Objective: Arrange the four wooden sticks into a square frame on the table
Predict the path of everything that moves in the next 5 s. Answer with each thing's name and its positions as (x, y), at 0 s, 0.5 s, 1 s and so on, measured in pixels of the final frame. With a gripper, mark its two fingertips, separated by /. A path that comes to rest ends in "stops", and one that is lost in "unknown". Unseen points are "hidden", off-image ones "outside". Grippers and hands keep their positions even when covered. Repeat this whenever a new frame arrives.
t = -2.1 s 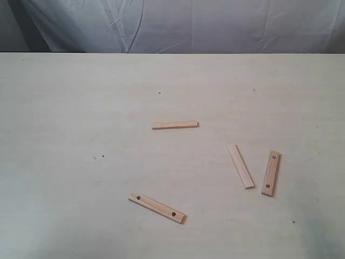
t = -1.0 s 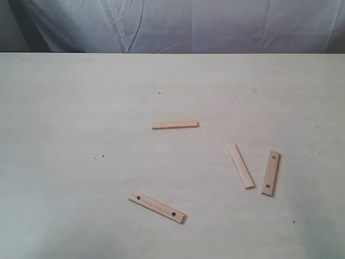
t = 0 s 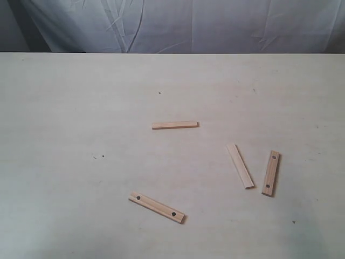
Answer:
plain wooden stick: (240, 166) (240, 166) (240, 166) (240, 166) (240, 166) (240, 166) (240, 166) (235, 154) (181, 127) (155, 128) (157, 133)
robot's right gripper: outside outside (337, 124)/(337, 124) (265, 147)/(265, 147) (217, 145)/(217, 144) (232, 160)/(253, 157) (231, 170)/(250, 167) (229, 155)/(240, 154) (165, 124)/(176, 123) (149, 127)/(159, 127) (153, 136)/(162, 136)

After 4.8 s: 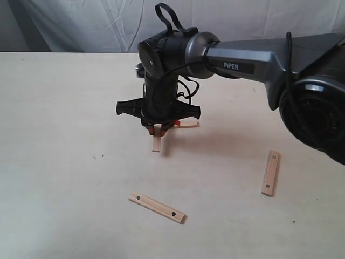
wooden stick with two dots: (271, 173) (271, 173) (271, 173) (271, 173) (271, 173) (269, 163) (241, 135) (202, 120) (190, 128) (188, 131) (187, 133)
robot's right gripper: (152, 132)/(162, 132) (147, 136)/(166, 137) (162, 121)/(183, 120) (235, 150)/(258, 152) (255, 168)/(278, 176) (261, 176)/(279, 182) (232, 124)/(243, 127) (187, 126)/(197, 127) (184, 136)/(193, 136) (178, 135)/(195, 135) (178, 128)/(197, 126)

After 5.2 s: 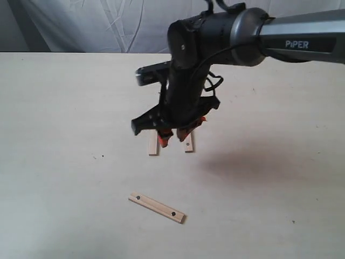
wooden stick with two dots: (157, 208) (157, 208) (157, 208) (164, 178) (171, 148) (176, 126) (172, 134) (169, 141) (169, 143) stops
robot's right gripper: (162, 144)/(180, 138) (147, 202)/(162, 185) (145, 212)/(157, 193) (146, 214)/(158, 195) (153, 184)/(159, 174) (171, 135)/(172, 124) (166, 147)/(166, 137) (167, 148)/(167, 138) (165, 145)/(166, 133) (156, 142)/(156, 142) (204, 124)/(204, 124)

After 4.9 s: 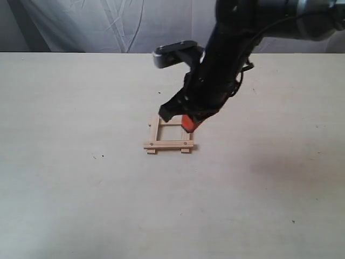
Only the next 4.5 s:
robot's right gripper: (186, 130)/(186, 130) (304, 122)/(304, 122) outside outside outside outside outside outside stops

